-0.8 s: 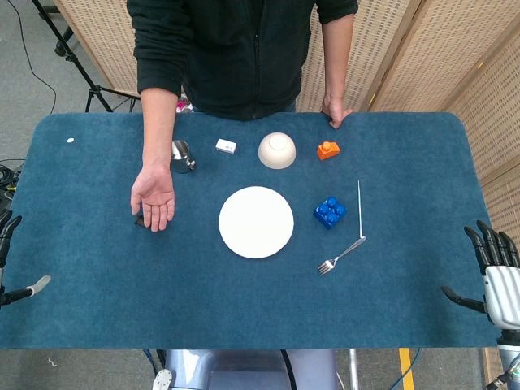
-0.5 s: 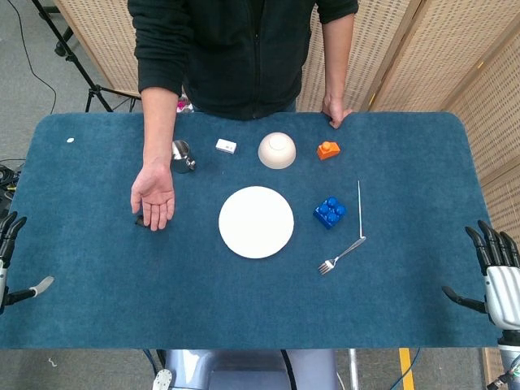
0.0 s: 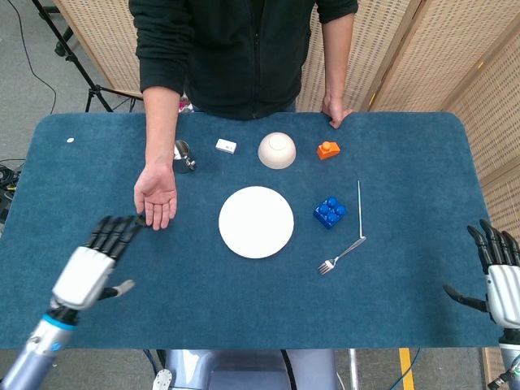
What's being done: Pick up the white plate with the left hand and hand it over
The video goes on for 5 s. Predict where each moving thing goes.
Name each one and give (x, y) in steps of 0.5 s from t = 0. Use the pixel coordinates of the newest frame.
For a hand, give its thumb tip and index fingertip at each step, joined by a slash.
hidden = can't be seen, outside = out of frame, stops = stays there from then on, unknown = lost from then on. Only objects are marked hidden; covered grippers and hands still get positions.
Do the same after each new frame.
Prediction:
white plate: (256, 222) (256, 222) (256, 222) (256, 222) (256, 222) (256, 222) (257, 220) (256, 219) (266, 217) (258, 208) (196, 188)
left robot hand: (133, 283)/(143, 222) (191, 272)/(211, 224) (230, 263)/(254, 223) (238, 259)/(262, 220) (243, 258)/(263, 225) (244, 257)/(253, 239) (239, 252)/(241, 245) (236, 249)/(238, 242) (242, 245)/(246, 238) (231, 238)/(235, 231) (171, 224)/(173, 217)

